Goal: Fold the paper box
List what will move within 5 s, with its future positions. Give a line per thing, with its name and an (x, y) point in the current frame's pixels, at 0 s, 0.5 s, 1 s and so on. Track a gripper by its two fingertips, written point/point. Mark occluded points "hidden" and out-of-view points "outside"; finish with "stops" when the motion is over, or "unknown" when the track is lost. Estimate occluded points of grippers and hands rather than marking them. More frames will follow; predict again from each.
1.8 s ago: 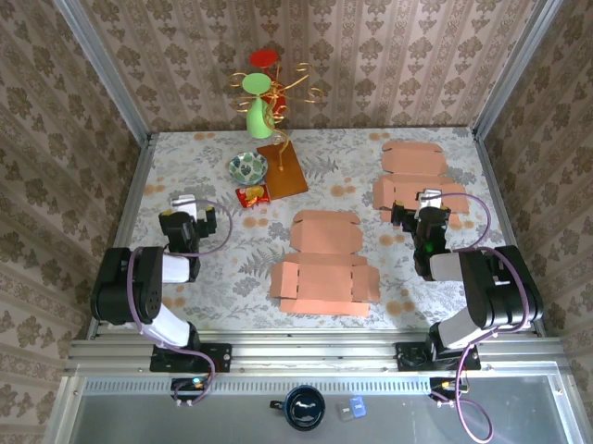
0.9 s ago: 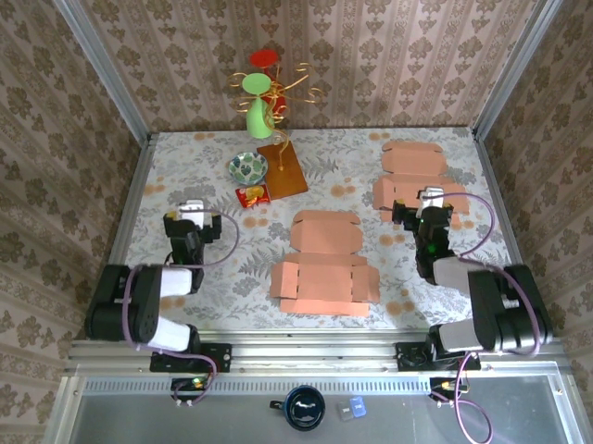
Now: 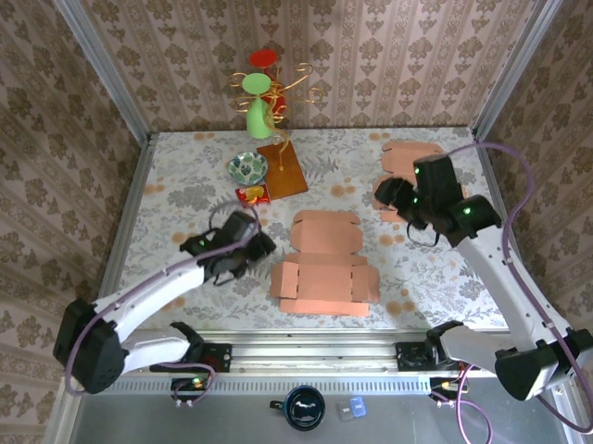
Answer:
pink paper box: (325, 265) (325, 265) (325, 265) (325, 261) (326, 253) (331, 239) (340, 227) (344, 224) (345, 223) (345, 221) (356, 206)
robot's left gripper: (248, 262)/(268, 246) (270, 306)/(284, 285) (281, 298)/(289, 282) (285, 293)/(289, 283) (290, 281)/(291, 281) (303, 260)/(303, 259) (315, 249)/(315, 248) (318, 244)/(318, 244) (319, 244)/(319, 243) (319, 243)/(319, 243) (297, 244)/(298, 213)
robot's right gripper: (383, 192)/(403, 207) (363, 235)/(380, 253) (359, 244)/(370, 264) (359, 245)/(368, 265) (359, 247)/(368, 267) (362, 253)/(366, 274) (354, 251)/(357, 269) (356, 243)/(356, 256) (357, 245)/(357, 251) (356, 244)/(356, 245) (366, 204)/(366, 205)

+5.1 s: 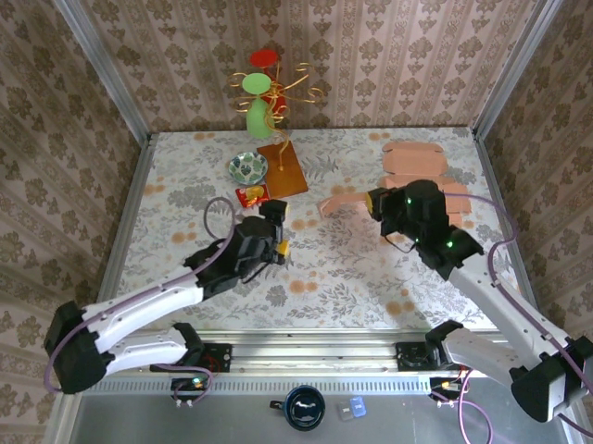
pink paper box: (359, 203) (360, 214) (331, 234) (325, 233) (320, 229) stops
robot's left gripper: (285, 239)/(286, 207) (250, 240)/(262, 214) (241, 240)/(255, 224) (230, 245)/(246, 234) (235, 239)/(249, 235) (243, 247)/(256, 247) (246, 236)/(260, 240) (256, 230)/(269, 235) (266, 232)/(275, 237) (272, 231)/(280, 235) (273, 228)/(281, 232)
robot's right gripper: (368, 194)/(368, 195) (365, 180)/(365, 181) (326, 196)/(326, 197) (313, 197)/(313, 198) (305, 192)/(305, 193) (302, 201)/(302, 202) (301, 201)/(301, 201) (299, 201)/(299, 201) stops

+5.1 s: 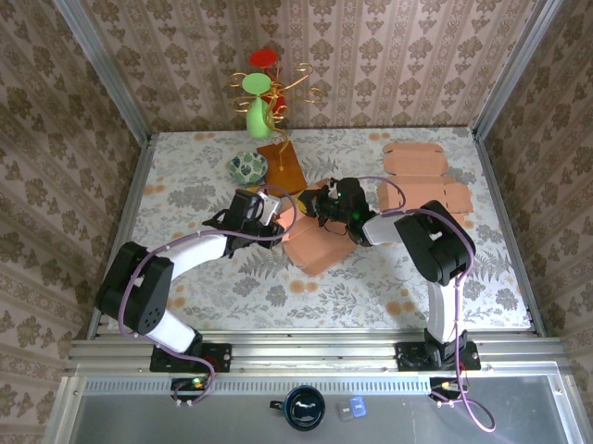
pink paper box: (316, 228) (315, 229) (314, 229) (314, 229) (314, 229) (313, 230) (312, 231) (312, 230) (312, 224) (313, 218) (315, 213)
robot's left gripper: (273, 228)/(281, 231) (274, 229)/(281, 231) (274, 228)/(280, 229) (277, 227)/(283, 227) (275, 229)/(285, 229) (275, 232)/(282, 232) (277, 231)/(284, 231) (277, 229)/(284, 229) (279, 227)/(279, 227) (278, 222)/(279, 222) (282, 210)/(283, 210)
robot's right gripper: (295, 198)/(295, 199) (296, 200)/(296, 200) (296, 199)/(296, 200) (296, 198)/(296, 199) (296, 199)/(296, 200) (296, 199)/(296, 200) (294, 201)/(294, 201) (295, 202)/(295, 203) (297, 200)/(297, 201) (299, 202)/(305, 220) (351, 167)/(364, 185)

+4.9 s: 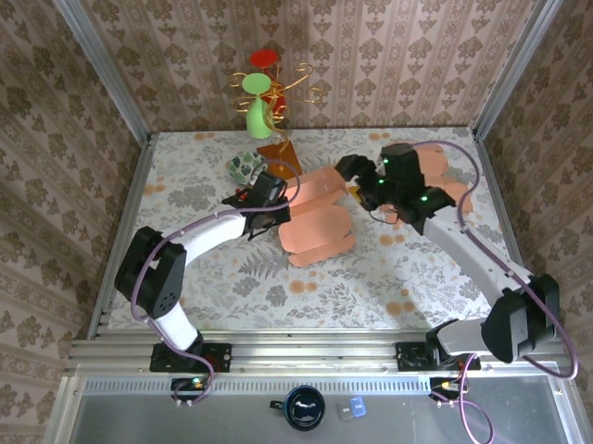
pink paper box: (314, 214) (317, 209) (321, 205) (322, 205) (322, 206) (322, 207) (321, 209) (323, 211) (332, 211) (337, 215) (337, 221)
robot's left gripper: (281, 213)/(281, 213) (290, 202)/(291, 201) (294, 207)/(295, 207) (296, 210)/(297, 210) (297, 209)/(297, 209) (297, 209)/(297, 209) (297, 209)/(297, 209) (297, 211)/(298, 211) (303, 214)/(303, 213) stops
robot's right gripper: (337, 168)/(350, 188) (378, 167)/(392, 175) (372, 165)/(382, 169) (365, 168)/(375, 171) (356, 173)/(365, 176) (349, 172)/(357, 174) (340, 179)/(349, 179) (340, 183)/(350, 180) (356, 184)/(357, 184) (355, 187)/(361, 186) (359, 188)/(362, 187)

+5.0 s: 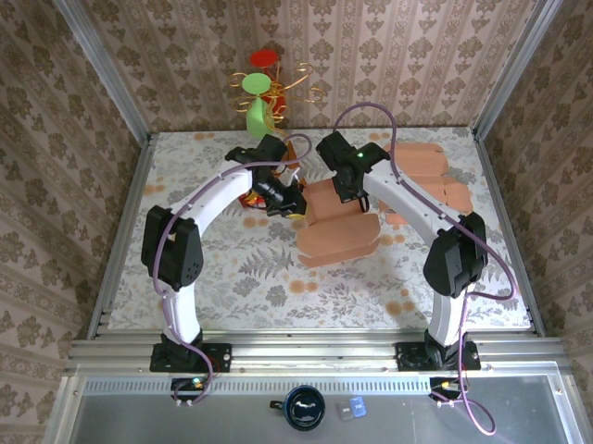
pink paper box: (337, 221) (332, 235) (329, 241) (329, 240) (328, 242) (327, 244) (327, 244) (326, 245) (323, 245) (329, 245) (336, 241)
robot's left gripper: (304, 216)/(305, 216) (304, 233)/(304, 232) (305, 234)/(308, 233) (305, 232)/(309, 230) (304, 233)/(309, 232) (302, 233)/(305, 233) (302, 233)/(305, 233) (291, 225)/(302, 224) (298, 223)/(299, 222) (289, 227)/(303, 225) (291, 224)/(306, 222)
robot's right gripper: (359, 188)/(362, 187) (357, 206)/(359, 206) (357, 212)/(359, 211) (356, 213)/(358, 212) (355, 214)/(357, 213) (353, 215)/(355, 215) (352, 216)/(354, 215) (352, 216)/(354, 216) (350, 217)/(352, 217) (354, 218)/(356, 217) (363, 223)/(365, 223)

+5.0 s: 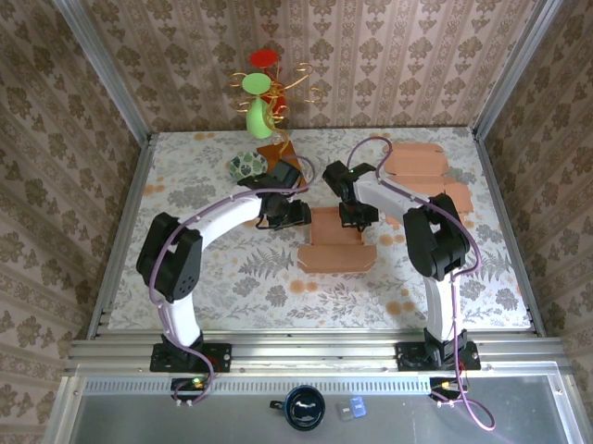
pink paper box: (336, 241) (343, 232) (336, 236) (330, 239) (331, 237) (332, 236) (332, 235) (330, 232) stops
robot's left gripper: (291, 224)/(306, 221) (269, 227)/(280, 222) (286, 249)/(294, 245) (307, 252)/(313, 247) (307, 246)/(312, 241) (306, 246)/(312, 241) (306, 248)/(312, 242) (307, 244)/(312, 239) (298, 229)/(304, 224) (300, 225)/(306, 220) (301, 225)/(307, 220)
robot's right gripper: (363, 223)/(365, 223) (373, 232)/(375, 233) (370, 252)/(372, 253) (354, 266)/(355, 268) (338, 251)/(349, 268) (348, 211)/(363, 221) (348, 231)/(362, 232) (345, 230)/(352, 232) (351, 235)/(352, 236) (343, 241)/(351, 249) (352, 210)/(363, 214)

